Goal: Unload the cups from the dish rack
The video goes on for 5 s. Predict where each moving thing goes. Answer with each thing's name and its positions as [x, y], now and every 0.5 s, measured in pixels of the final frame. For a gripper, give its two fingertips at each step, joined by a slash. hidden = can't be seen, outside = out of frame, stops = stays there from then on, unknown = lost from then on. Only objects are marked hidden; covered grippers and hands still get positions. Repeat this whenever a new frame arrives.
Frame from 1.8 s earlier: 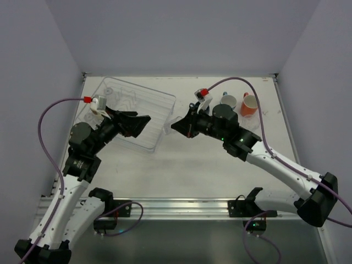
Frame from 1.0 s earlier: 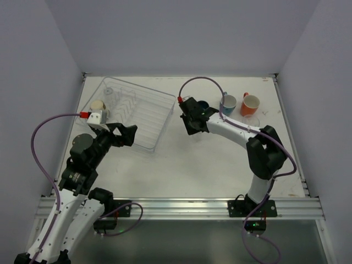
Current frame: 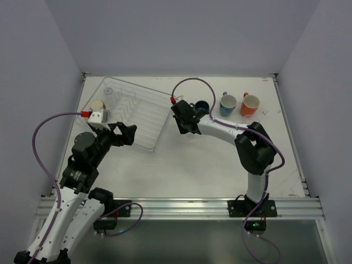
cream cup with brown band: [100, 111] [100, 111] hidden [100, 111] [100, 111] [100, 111] [100, 109] [101, 100] [108, 93] [136, 103] [147, 113]
robot's left gripper: [117, 124]/[136, 126] [116, 124]/[135, 124] [108, 107]/[128, 103] [86, 108]/[102, 99] [89, 109]/[104, 101] [92, 109]/[105, 101] [93, 108]/[104, 101] [90, 97]/[102, 89] [93, 91]/[104, 83] [126, 106]/[129, 103] [135, 113]/[136, 112]
robot's right gripper: [184, 129]/[184, 128] [178, 125]/[189, 122] [178, 125]/[191, 120] [179, 132]/[191, 127] [177, 133]/[188, 128] [176, 133]/[188, 128] [176, 133]/[188, 128] [175, 133]/[186, 128] [168, 125]/[178, 122] [161, 124]/[165, 121] [157, 118]/[159, 115]

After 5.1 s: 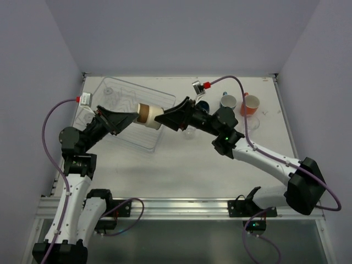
cream cup with brown band: [149, 116] [160, 114] [199, 114] [222, 129] [220, 129] [217, 129] stops
robot's left gripper: [137, 114]/[137, 113] [139, 117]/[141, 116] [125, 115]/[138, 117] [120, 122]/[138, 125] [118, 122]/[136, 124] [117, 122]/[135, 123] [114, 118]/[133, 116] [107, 102]/[125, 95] [100, 95]/[113, 84] [103, 98]/[116, 88] [103, 95]/[113, 88]
robot's right gripper: [155, 118]/[157, 115] [157, 117]/[157, 117] [204, 115]/[205, 115] [219, 129]/[219, 129] [216, 129]/[216, 129] [210, 128]/[211, 128] [203, 125]/[216, 123] [198, 115]/[213, 113] [191, 126]/[204, 122] stops

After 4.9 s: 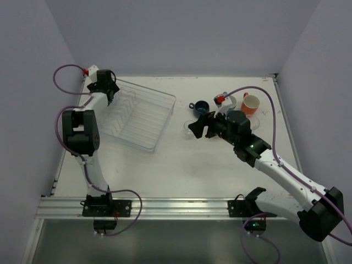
clear glass tumbler: hidden hidden hidden [119, 93] [142, 115] [147, 119] [152, 116] [172, 112] [190, 122] [190, 124] [190, 124]
robot's left gripper: [102, 95]/[112, 88] [105, 94]/[112, 89] [98, 83]/[106, 77] [110, 94]/[116, 88] [135, 115]/[136, 113] [140, 118]/[140, 116] [141, 120]/[144, 118] [116, 111]/[133, 111] [104, 120]/[124, 119] stops
robot's right gripper: [189, 125]/[202, 121] [189, 126]/[201, 122] [183, 127]/[195, 124] [175, 122]/[182, 121] [158, 123]/[162, 121] [151, 120]/[151, 118] [151, 120]/[151, 120] [172, 111]/[172, 111] [187, 125]/[187, 125] stops

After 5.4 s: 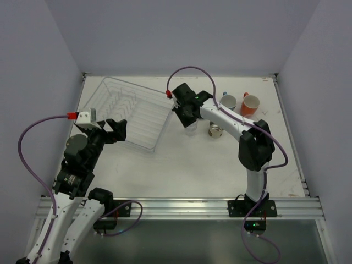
clear glass tumbler: hidden hidden hidden hidden [91, 119] [91, 119] [91, 119] hidden hidden [151, 111] [155, 116]
robot's left gripper: [106, 121]/[126, 120] [106, 122]/[126, 121] [105, 118]/[125, 113] [90, 113]/[106, 102] [84, 115]/[98, 107] [83, 120]/[96, 112] [87, 122]/[96, 117] [85, 112]/[94, 106] [96, 92]/[104, 86] [144, 110]/[147, 107] [151, 116]/[152, 115]
robot's right gripper: [186, 126]/[186, 125] [181, 129]/[189, 124] [175, 113]/[190, 106] [183, 130]/[197, 125] [184, 129]/[197, 124] [184, 129]/[196, 124] [184, 130]/[196, 125] [180, 130]/[192, 125] [175, 125]/[185, 123] [168, 121]/[172, 119] [157, 124]/[160, 121]

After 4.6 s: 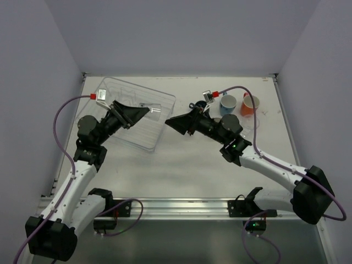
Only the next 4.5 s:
clear glass tumbler: [151, 111] [156, 117] [160, 120] [179, 108] [186, 110] [188, 115] [190, 120] stops
robot's left gripper: [146, 110]/[148, 108] [151, 116]/[153, 115] [154, 119]/[157, 117] [126, 109]/[141, 113] [125, 126]/[142, 130] [125, 126]/[142, 131] [125, 126]/[142, 131] [124, 125]/[142, 131] [123, 125]/[141, 130] [113, 116]/[133, 119]
robot's right gripper: [166, 121]/[170, 119] [157, 123]/[159, 121] [158, 122]/[158, 122] [176, 109]/[177, 109] [192, 122]/[193, 122] [186, 117]/[186, 117] [184, 119]/[185, 119] [185, 124]/[186, 124] [179, 125]/[192, 118] [199, 114]/[219, 107]

